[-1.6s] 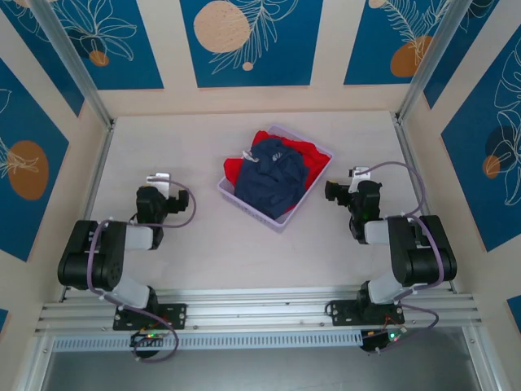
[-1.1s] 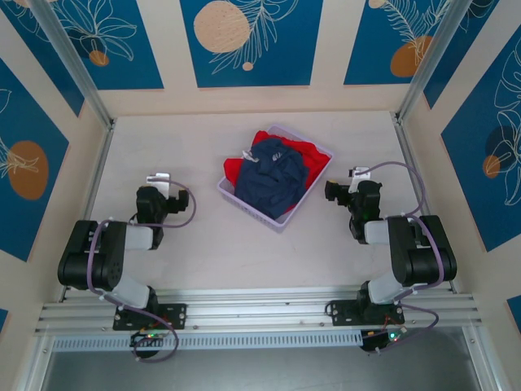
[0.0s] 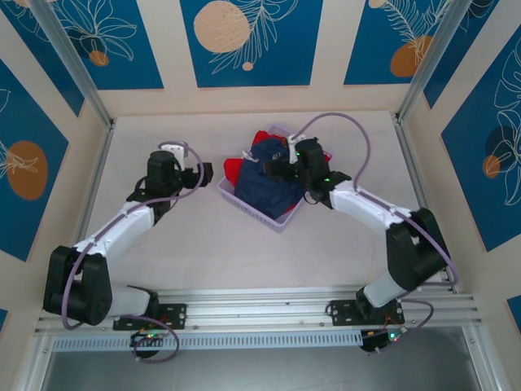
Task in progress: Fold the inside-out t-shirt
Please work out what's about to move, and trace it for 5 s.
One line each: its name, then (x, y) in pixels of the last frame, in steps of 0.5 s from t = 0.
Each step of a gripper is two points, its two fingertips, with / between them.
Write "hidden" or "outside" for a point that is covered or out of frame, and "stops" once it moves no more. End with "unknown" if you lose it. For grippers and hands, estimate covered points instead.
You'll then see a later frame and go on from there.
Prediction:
navy blue t-shirt: (271, 178) (241, 169) (212, 161) (183, 180) (175, 211) (177, 217) stops
lilac plastic basket: (276, 178) (276, 178) (276, 178) (276, 178) (276, 178) (276, 178) (303, 174) (349, 167) (371, 160) (388, 153) (398, 149)
red garment: (275, 171) (275, 171) (275, 171) (275, 171) (275, 171) (275, 171) (300, 168) (341, 163) (363, 157) (380, 150) (391, 146)
robot's left gripper: (179, 166)/(206, 165) (178, 181)/(206, 178) (135, 162)/(162, 148) (77, 175)/(100, 149) (121, 178)/(145, 161) (207, 186)/(231, 182) (277, 180)/(297, 182) (232, 176)/(254, 175) (216, 184)/(241, 185) (189, 187)/(216, 184) (174, 191)/(189, 188)
robot's right gripper: (272, 163)/(299, 156) (276, 169)/(278, 168) (239, 108)/(240, 108) (170, 125)/(171, 125) (209, 172)/(230, 164) (276, 182)/(301, 179) (319, 163)/(345, 167) (304, 165)/(328, 166) (335, 164)/(346, 160) (349, 147)/(367, 140) (266, 152)/(287, 144)

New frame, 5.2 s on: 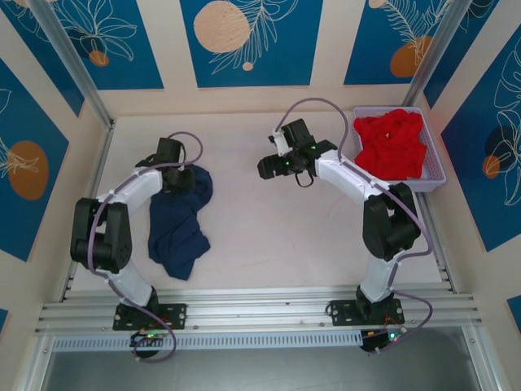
navy blue t-shirt: (177, 217) (177, 216) (183, 210) (278, 187) (285, 188) (286, 188) (284, 183) stops
robot's left gripper: (187, 183)/(189, 183) (187, 173)/(187, 173) (194, 166)/(195, 166) (246, 139)/(262, 139) (216, 197)/(235, 199) (211, 197)/(222, 195) (222, 177)/(223, 177) (246, 135)/(246, 135) (250, 140)/(250, 140) (246, 138)/(246, 138) (241, 139)/(241, 139)
robot's right gripper: (262, 170)/(282, 164) (215, 184)/(231, 182) (230, 169)/(230, 169) (310, 127)/(317, 128) (275, 183)/(291, 180) (260, 198)/(275, 195) (269, 200)/(285, 196) (267, 201)/(284, 195) (253, 210)/(269, 199) (239, 228)/(260, 218) (249, 205)/(266, 200)

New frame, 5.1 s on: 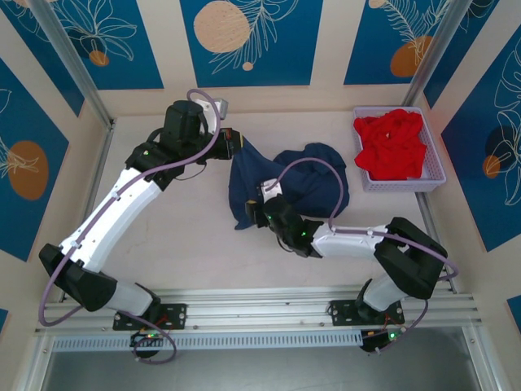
navy blue t-shirt: (286, 182) (286, 184) (287, 184) (289, 179) (290, 174) (266, 178) (253, 116) (255, 123) (262, 180) (263, 186) (263, 186)
robot's left gripper: (241, 139)/(241, 139) (240, 142)/(240, 142) (220, 167)/(240, 165) (233, 183)/(244, 183) (232, 164)/(232, 164) (170, 100)/(170, 100) (182, 55)/(182, 55) (154, 81)/(154, 81) (211, 239)/(225, 240) (277, 237)/(284, 250) (288, 247)/(292, 259)
robot's right gripper: (251, 202)/(265, 197) (270, 193)/(271, 193) (296, 187)/(296, 187) (293, 188)/(294, 188) (301, 165)/(301, 165) (351, 120)/(351, 120) (328, 66)/(328, 66) (359, 66)/(360, 66) (332, 214)/(343, 217) (325, 199)/(337, 202) (336, 194)/(348, 198)

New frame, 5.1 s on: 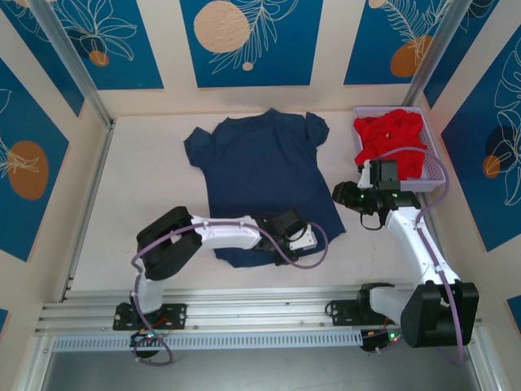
navy blue t-shirt: (263, 186) (261, 182) (260, 179) (259, 178) (261, 176) (266, 169) (266, 164) (265, 165) (267, 168) (260, 169) (256, 169)
robot's left gripper: (289, 250)/(292, 257) (288, 240)/(288, 240) (278, 208)/(278, 208) (272, 176)/(272, 176) (274, 173)/(274, 173) (299, 152)/(299, 152) (313, 160)/(313, 160) (320, 168)/(320, 168) (306, 159)/(306, 159) (310, 163)/(310, 163) (271, 136)/(271, 136)
robot's right gripper: (336, 194)/(348, 198) (333, 194)/(345, 198) (298, 212)/(309, 209) (266, 230)/(274, 223) (261, 203)/(269, 198) (258, 184)/(269, 178) (257, 179)/(276, 170) (258, 170)/(278, 159) (256, 182)/(276, 170) (257, 173)/(276, 162) (268, 184)/(273, 180)

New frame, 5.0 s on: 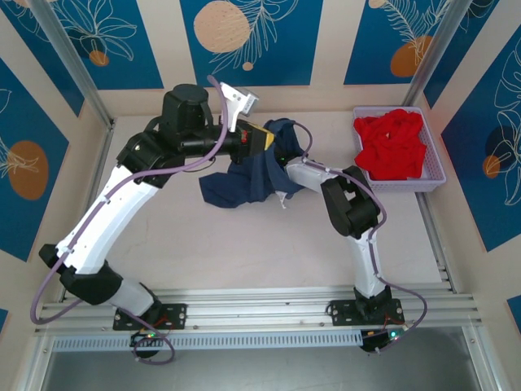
navy blue t-shirt: (256, 169) (260, 171) (266, 187) (264, 189) (264, 190) (270, 190) (280, 187) (287, 185) (285, 185) (277, 184) (254, 191)
robot's left gripper: (271, 137)/(271, 137) (204, 120)/(204, 120) (224, 155)/(224, 155) (203, 193)/(209, 191) (231, 169)/(249, 170) (244, 171)/(244, 171) (209, 176)/(216, 173) (238, 169)/(255, 174) (279, 159)/(285, 160) (268, 155)/(268, 155) (261, 159)/(261, 159)
robot's right gripper: (267, 184)/(274, 179) (273, 180)/(274, 180) (255, 152)/(256, 151) (268, 123)/(268, 123) (273, 153)/(274, 152) (283, 136)/(283, 135) (294, 112)/(294, 112) (277, 134)/(277, 134) (277, 134)/(278, 134) (303, 137)/(315, 137) (271, 201)/(281, 196)

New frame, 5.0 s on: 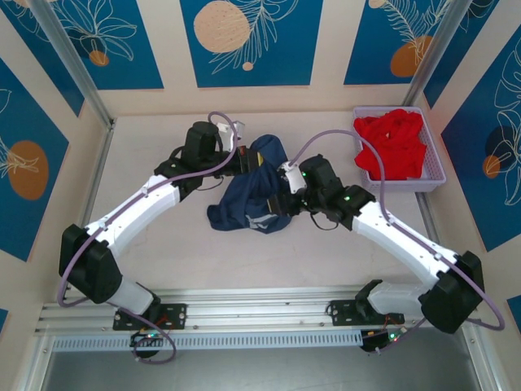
navy blue t-shirt: (254, 191) (256, 191) (263, 190) (266, 192) (263, 199) (260, 203) (259, 196) (257, 189) (257, 192) (253, 193) (254, 188)
robot's left gripper: (261, 159)/(261, 159) (260, 162)/(260, 162) (240, 160)/(240, 160) (239, 155)/(239, 155) (217, 168)/(231, 168) (253, 178)/(265, 181) (261, 167)/(261, 167) (239, 144)/(239, 144) (242, 147)/(242, 147) (241, 146)/(241, 146) (227, 138)/(227, 138)
robot's right gripper: (271, 201)/(281, 196) (276, 186)/(280, 185) (283, 164)/(283, 164) (287, 153)/(287, 153) (281, 160)/(282, 160) (281, 160)/(282, 160) (293, 160)/(294, 160) (302, 143)/(302, 142) (291, 158)/(301, 156) (262, 199)/(273, 189) (277, 168)/(277, 168)

